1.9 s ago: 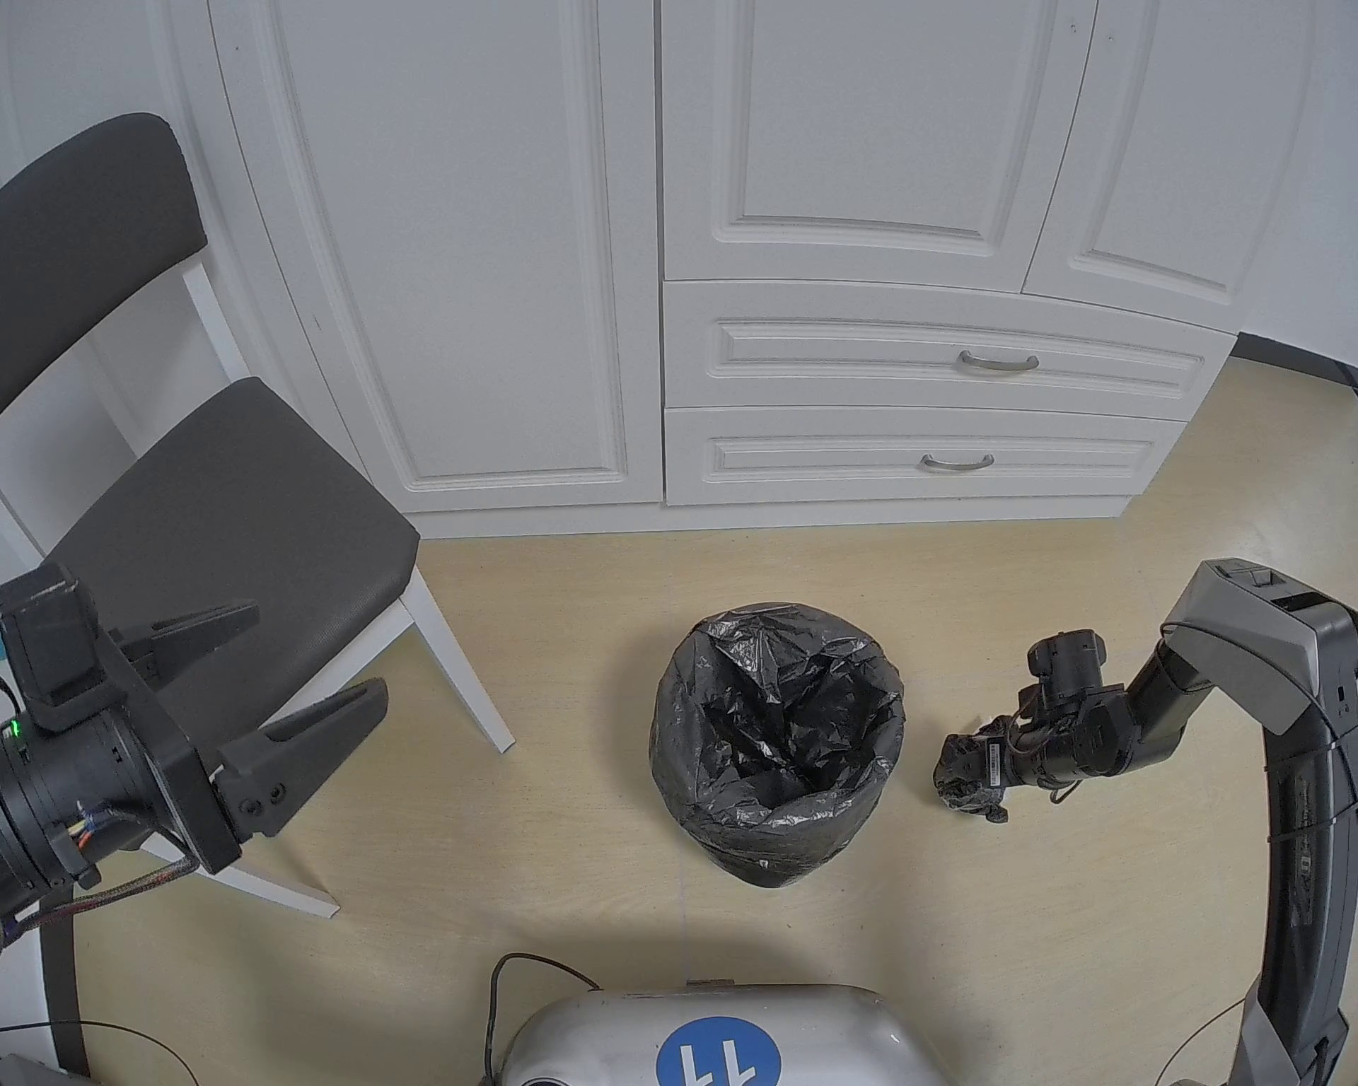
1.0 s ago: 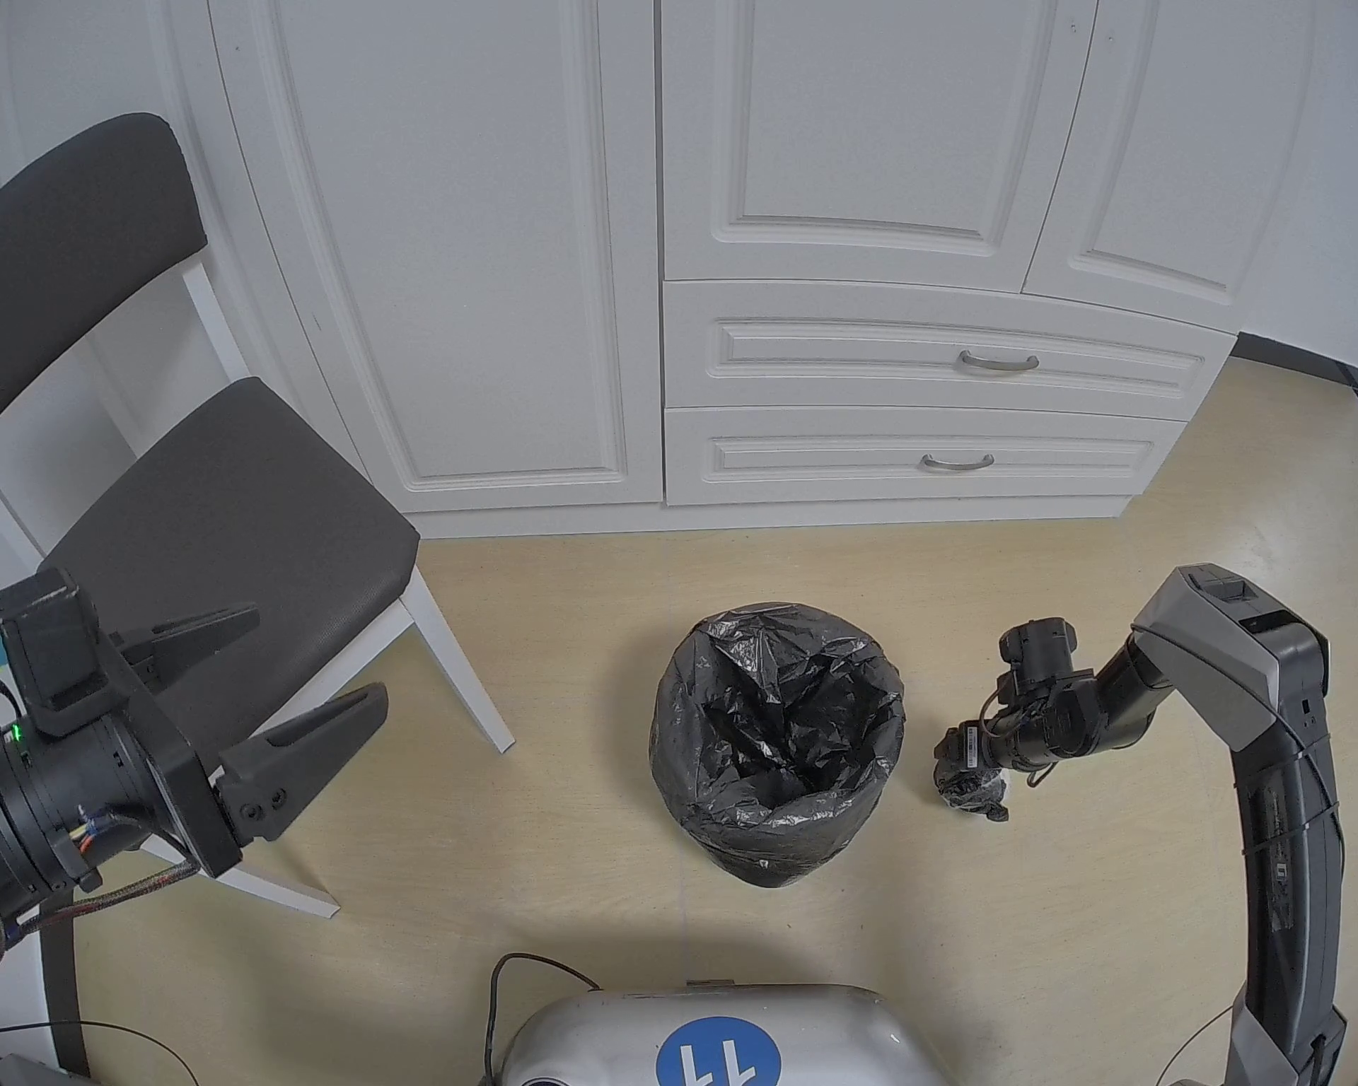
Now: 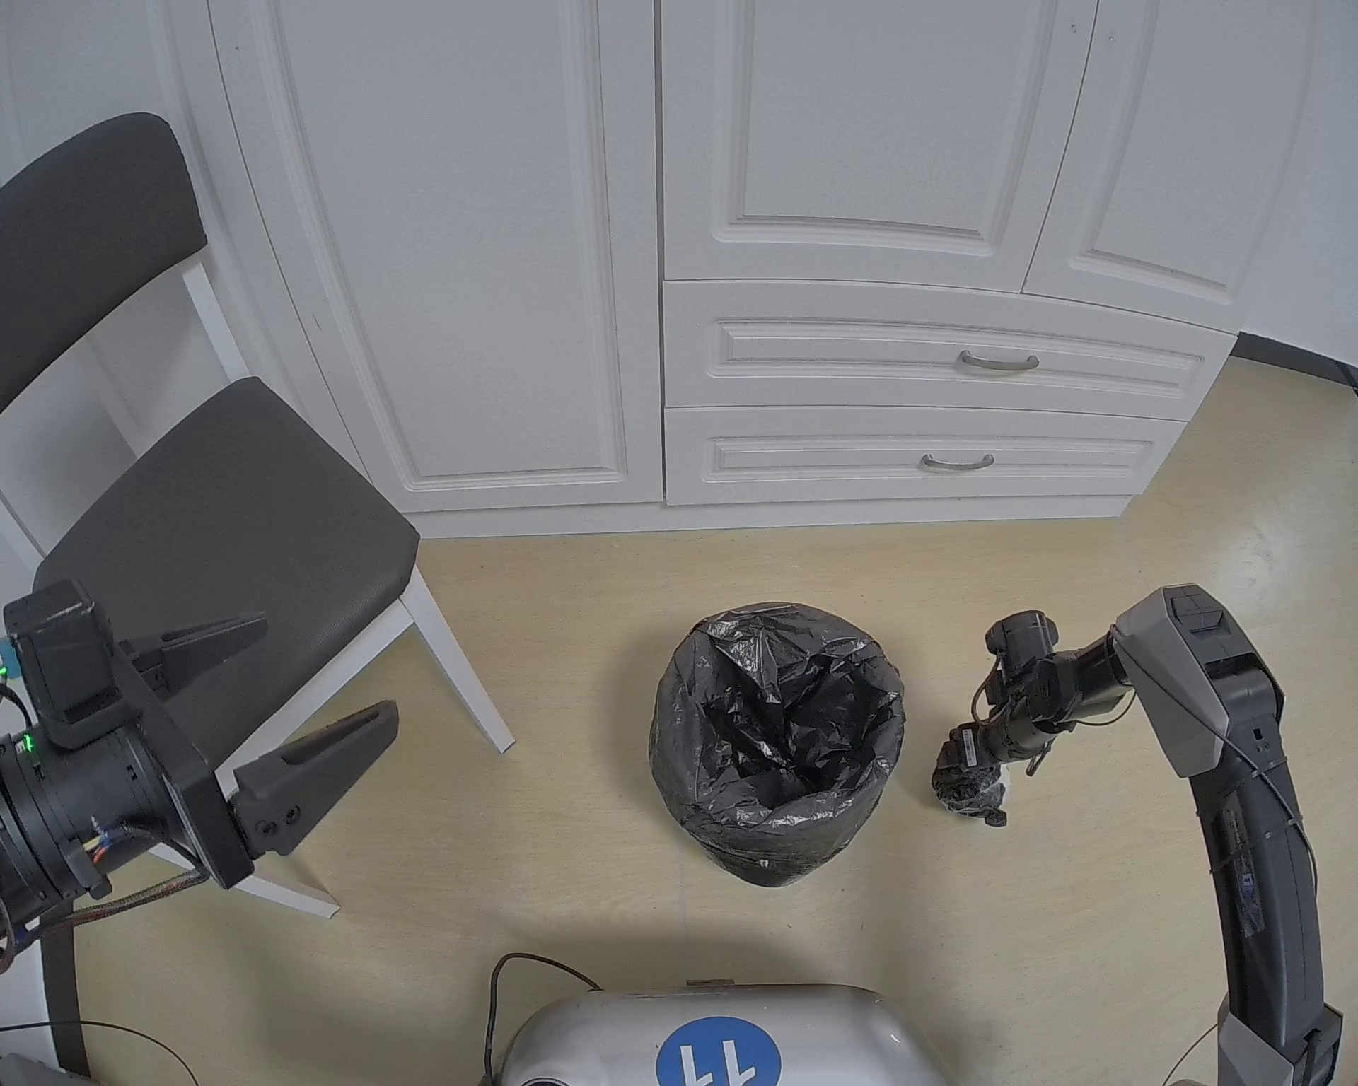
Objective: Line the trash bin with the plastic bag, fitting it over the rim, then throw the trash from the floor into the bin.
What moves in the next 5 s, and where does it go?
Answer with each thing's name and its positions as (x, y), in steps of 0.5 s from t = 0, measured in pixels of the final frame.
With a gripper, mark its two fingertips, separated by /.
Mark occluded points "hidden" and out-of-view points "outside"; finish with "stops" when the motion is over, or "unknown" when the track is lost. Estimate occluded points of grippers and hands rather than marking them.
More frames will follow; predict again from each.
crumpled black plastic wad: (970, 783) (973, 795) (980, 793) (987, 788) (1006, 725) (985, 609) (862, 611) (832, 648) (802, 684) (772, 721) (774, 734)
robot's left gripper: (262, 625)/(387, 710) (266, 633)/(391, 720) (271, 637)/(397, 725) (269, 637)/(395, 725) (267, 637)/(392, 727) (264, 633)/(389, 724) (264, 629)/(389, 721) (268, 634)/(394, 725) (274, 639)/(400, 731) stops
robot's right gripper: (944, 764)/(1013, 750) (948, 792)/(1017, 780) (959, 800)/(995, 794) (983, 788)/(988, 788) (1007, 718)/(1013, 719) (988, 594)/(994, 598) (866, 594)/(872, 599) (812, 684)/(819, 688) (783, 738)/(790, 741) (777, 705)/(783, 709) (775, 720)/(781, 724)

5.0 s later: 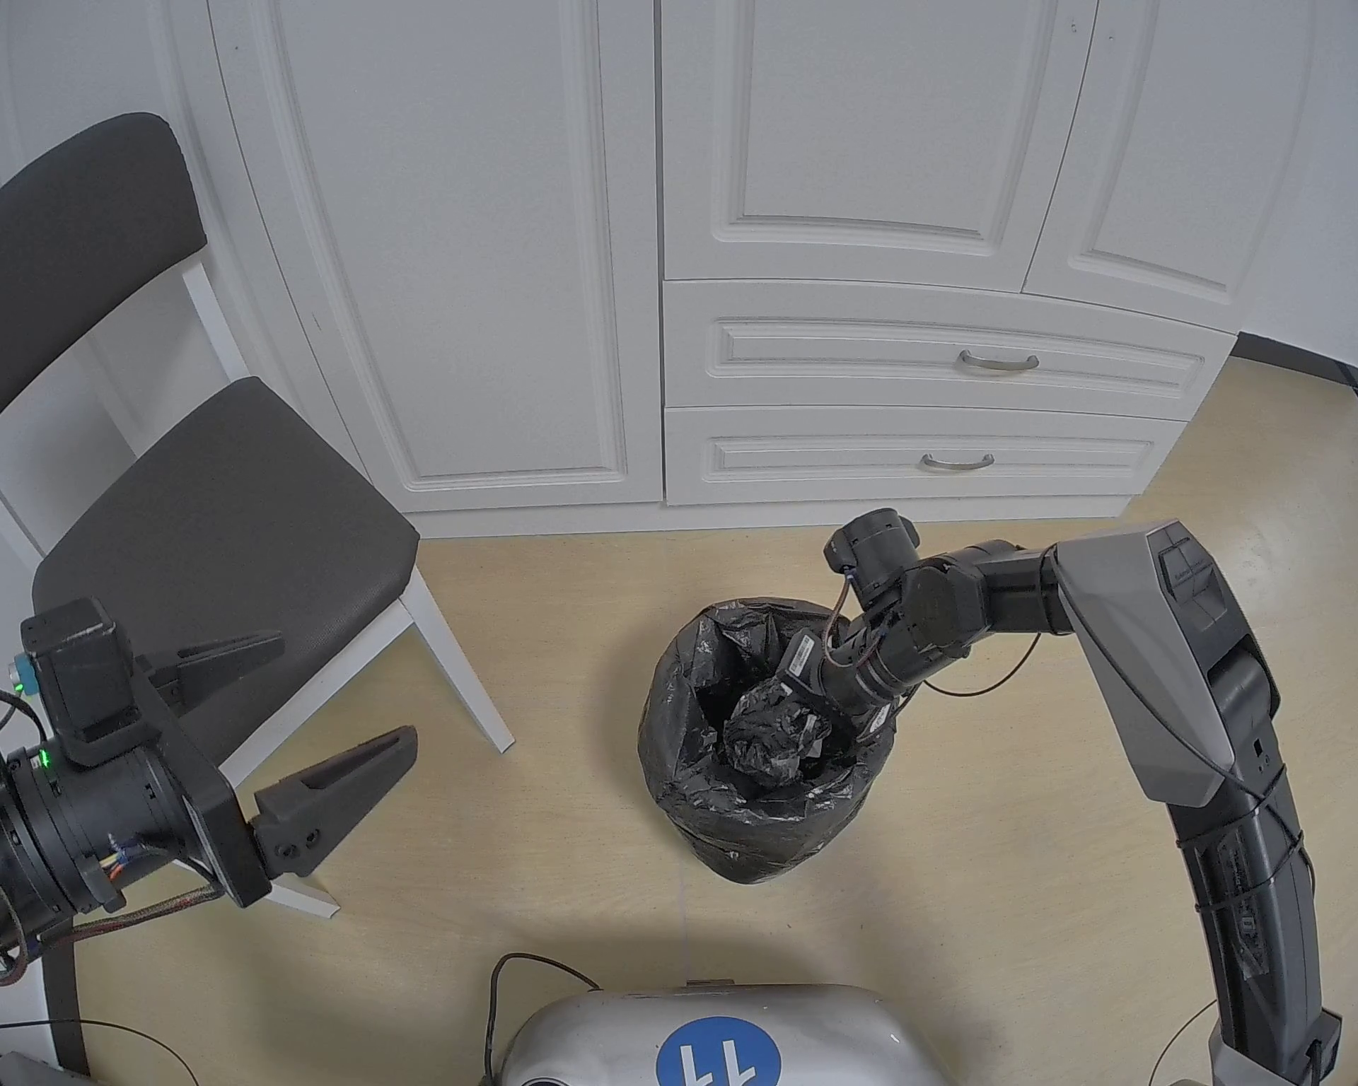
crumpled black plastic wad: (774, 734) (749, 747) (754, 747) (755, 745) (752, 749) (749, 755) (763, 754) (749, 757) stops
robot's left gripper: (280, 643)/(407, 735) (278, 642)/(405, 734) (276, 641)/(403, 734) (276, 641)/(403, 733) (281, 646)/(409, 738) (282, 646)/(410, 738) (277, 642)/(405, 734) (281, 646)/(408, 738) (274, 657)/(399, 730) (202, 603)/(319, 643) (78, 469)/(182, 469)
robot's right gripper: (775, 720)/(781, 724) (754, 732)/(761, 736) (715, 698)/(796, 753) (730, 657)/(811, 716) (659, 640)/(741, 704) (644, 674)/(721, 731) (717, 619)/(784, 680) (727, 571)/(804, 634) (820, 616)/(909, 638) (1015, 584)/(1097, 574) (1200, 439)/(1267, 449)

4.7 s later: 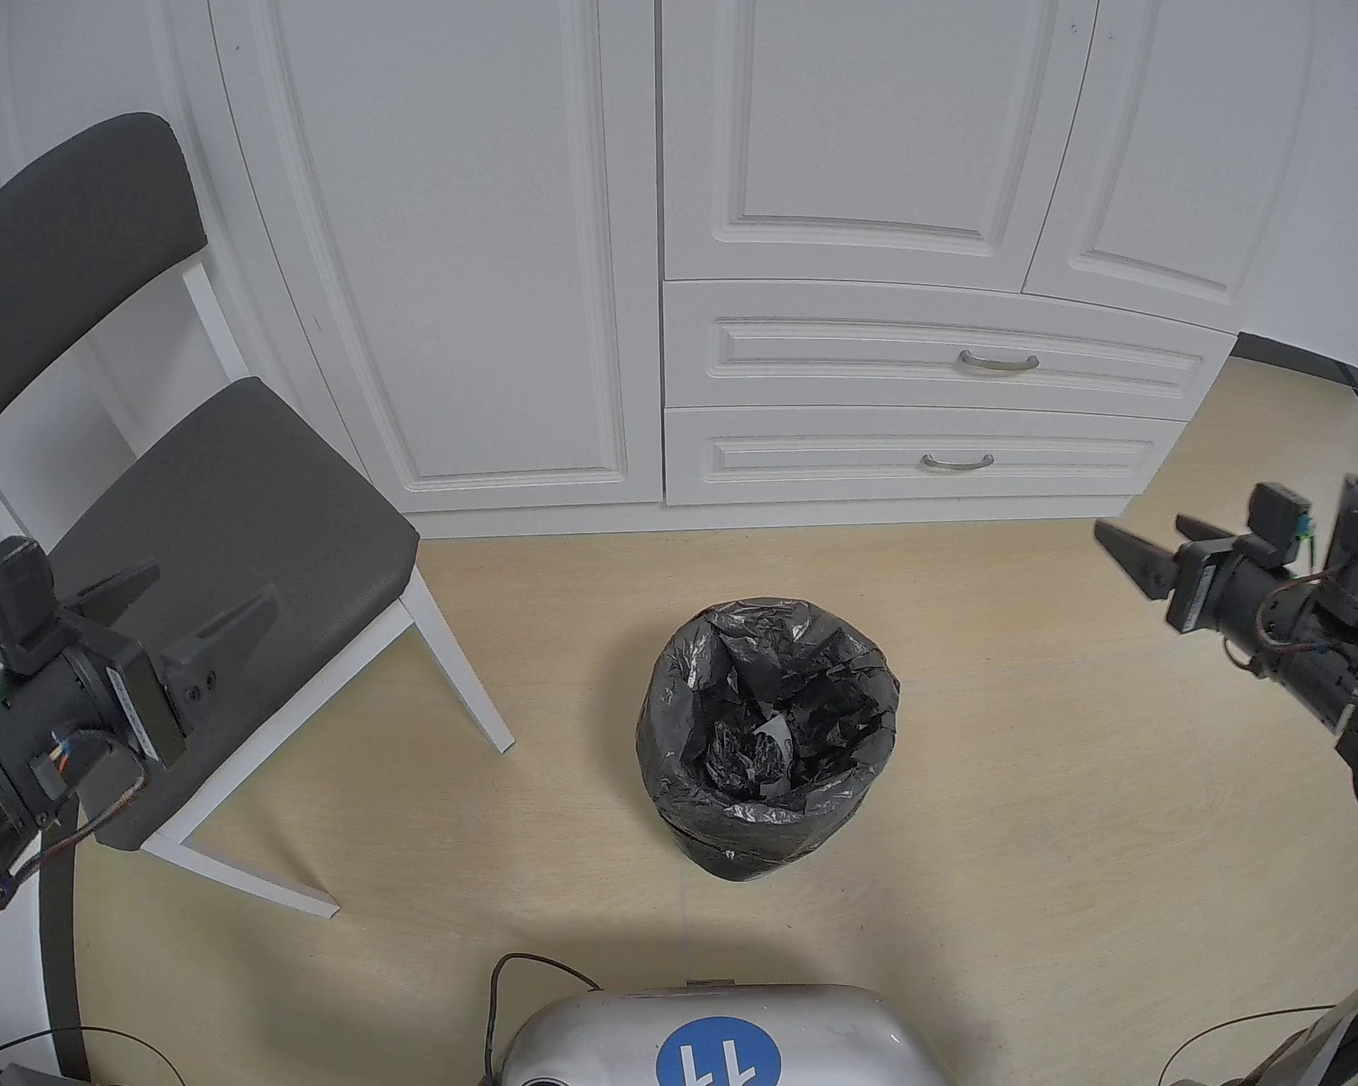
robot's left gripper: (153, 567)/(267, 592) (34, 409)/(130, 387) outside outside outside outside outside outside (30, 883)/(120, 929) (57, 909)/(154, 957) (58, 910)/(155, 958)
robot's right gripper: (1105, 525)/(1182, 520) (1226, 451)/(1290, 464) outside outside outside outside outside outside outside outside (1284, 906)/(1355, 846)

